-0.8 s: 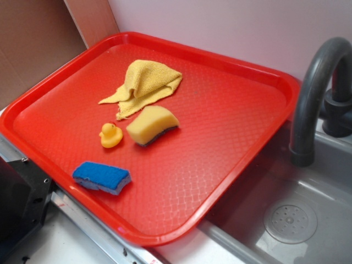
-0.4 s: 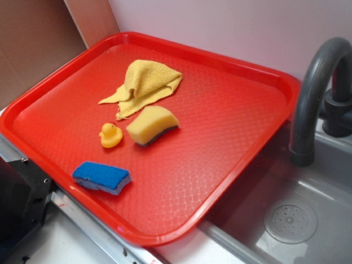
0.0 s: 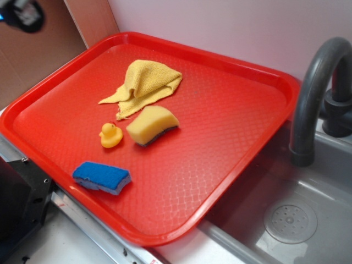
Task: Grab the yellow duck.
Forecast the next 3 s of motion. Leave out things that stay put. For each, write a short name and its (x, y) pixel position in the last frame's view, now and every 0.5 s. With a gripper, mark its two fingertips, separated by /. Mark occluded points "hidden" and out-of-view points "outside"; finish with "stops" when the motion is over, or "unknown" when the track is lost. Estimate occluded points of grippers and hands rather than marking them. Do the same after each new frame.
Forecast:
yellow rubber duck: (111, 136) (111, 136) (111, 136) (111, 136) (111, 137) (104, 107) (97, 77)
robot's right gripper: (7, 20)/(33, 27) (59, 57)/(90, 71) (83, 102)/(110, 117) (98, 123)/(123, 143) (101, 132)/(126, 152) (108, 135)/(126, 148) (98, 108)/(116, 120)

